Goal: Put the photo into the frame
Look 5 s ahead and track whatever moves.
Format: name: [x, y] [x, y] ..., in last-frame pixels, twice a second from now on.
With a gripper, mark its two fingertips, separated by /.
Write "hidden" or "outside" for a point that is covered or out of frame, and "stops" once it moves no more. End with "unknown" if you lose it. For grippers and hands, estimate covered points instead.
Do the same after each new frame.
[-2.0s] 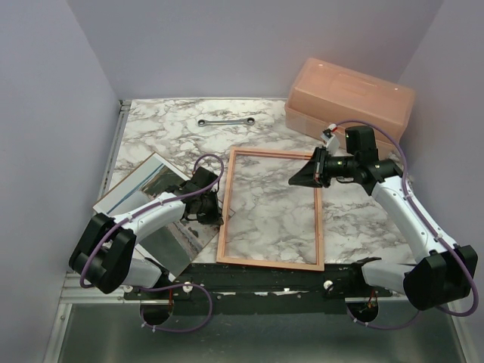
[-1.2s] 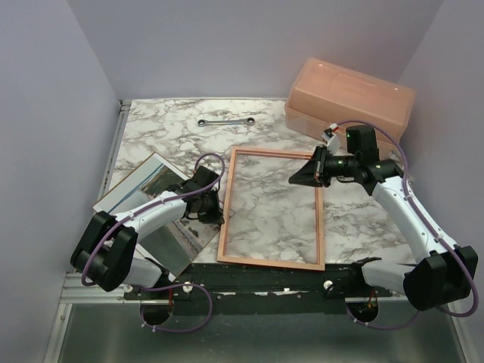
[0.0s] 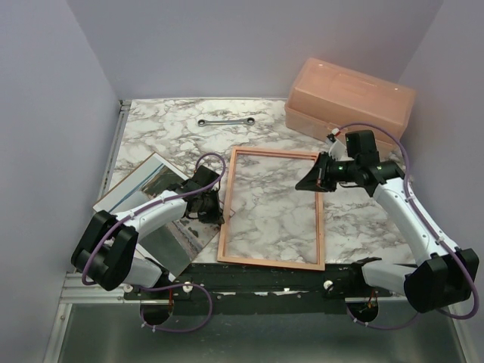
robot's right gripper: [297, 186]/[297, 187] [299, 186]/[299, 186] [295, 183]/[295, 183] [292, 180]/[292, 180] [291, 179]/[291, 179] [292, 180]/[292, 180] [294, 179]/[294, 179] [294, 181]/[294, 181] [289, 178]/[289, 178] [291, 181]/[291, 181] [292, 183]/[292, 184]

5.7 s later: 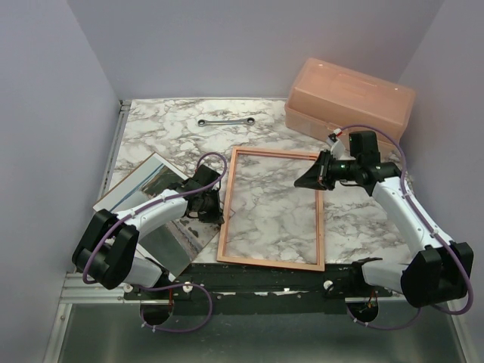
clear plastic sheet: [273, 202] [274, 202] [273, 202] [273, 202] [273, 202] [272, 201] [272, 202] [274, 202] [274, 201] [274, 200] [279, 191]
robot's right gripper: [296, 183]/[296, 184] [297, 184]/[297, 184] [294, 183]/[294, 183] [294, 184]/[295, 184] [295, 185]/[296, 185] [293, 179]/[293, 179] [293, 184]/[293, 184] [298, 184]/[298, 185] [298, 183]/[299, 183] [298, 180]/[298, 181] [311, 161]/[311, 161]

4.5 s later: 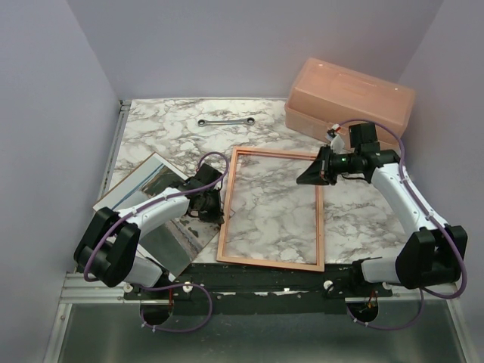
clear plastic sheet: [274, 200] [279, 191] [279, 185] [270, 183] [260, 182] [249, 174] [239, 169] [231, 168] [224, 169] [224, 177] [238, 194]
robot's left gripper: [221, 221]/[221, 221] [215, 219]/[225, 218] [214, 194]/[237, 194] [217, 191]/[240, 190] [216, 192]/[239, 190] [211, 186]/[231, 182] [216, 176]/[237, 173] [209, 182]/[232, 179] [205, 182]/[226, 180] [205, 181]/[218, 179] [202, 191]/[210, 190]
robot's right gripper: [298, 180]/[298, 181] [310, 161]/[311, 161] [314, 163]/[315, 163] [294, 164]/[295, 164] [271, 160]/[277, 163] [245, 155]/[259, 163] [230, 153]/[243, 162] [220, 149]/[230, 160] [222, 148]/[231, 159] [242, 152]/[252, 163] [258, 168]/[271, 177]

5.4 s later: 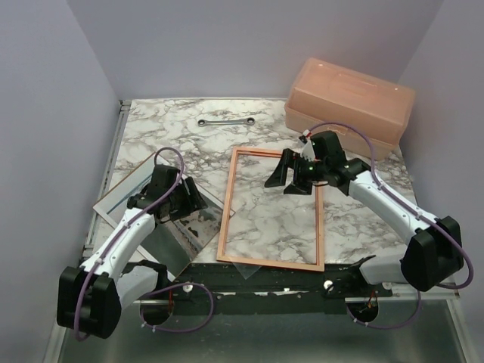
clear plastic sheet: [249, 212] [252, 215] [253, 214] [253, 215] [254, 219] [255, 216] [265, 195] [273, 190] [274, 194] [272, 195] [270, 195]
robot's left gripper: [191, 212]/[207, 205] [203, 219]/[215, 210] [204, 218]/[215, 209] [204, 217]/[213, 209] [204, 216]/[213, 210] [202, 218]/[213, 211] [208, 213]/[220, 208] [217, 221]/[228, 218] [223, 222]/[228, 221] [219, 224]/[223, 223] [215, 221]/[223, 219]
robot's right gripper: [266, 184]/[284, 191] [283, 188]/[301, 197] [271, 176]/[287, 182] [269, 187]/[276, 192] [269, 190]/[272, 194] [274, 189]/[274, 189] [292, 160]/[292, 160] [303, 158]/[304, 158] [302, 169]/[302, 169] [296, 169]/[296, 169] [293, 167]/[294, 167]

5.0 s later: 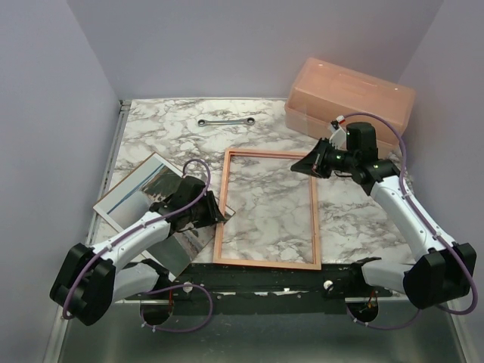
clear plastic sheet: [270, 195] [268, 196] [268, 199] stops
robot's right gripper: [293, 167]/[294, 167] [292, 167]/[293, 167] [290, 173]/[290, 174] [289, 172]/[289, 172] [289, 179]/[289, 179] [290, 182]/[290, 183] [290, 184]/[290, 185] [289, 186]/[290, 186] [288, 181]/[288, 181] stops

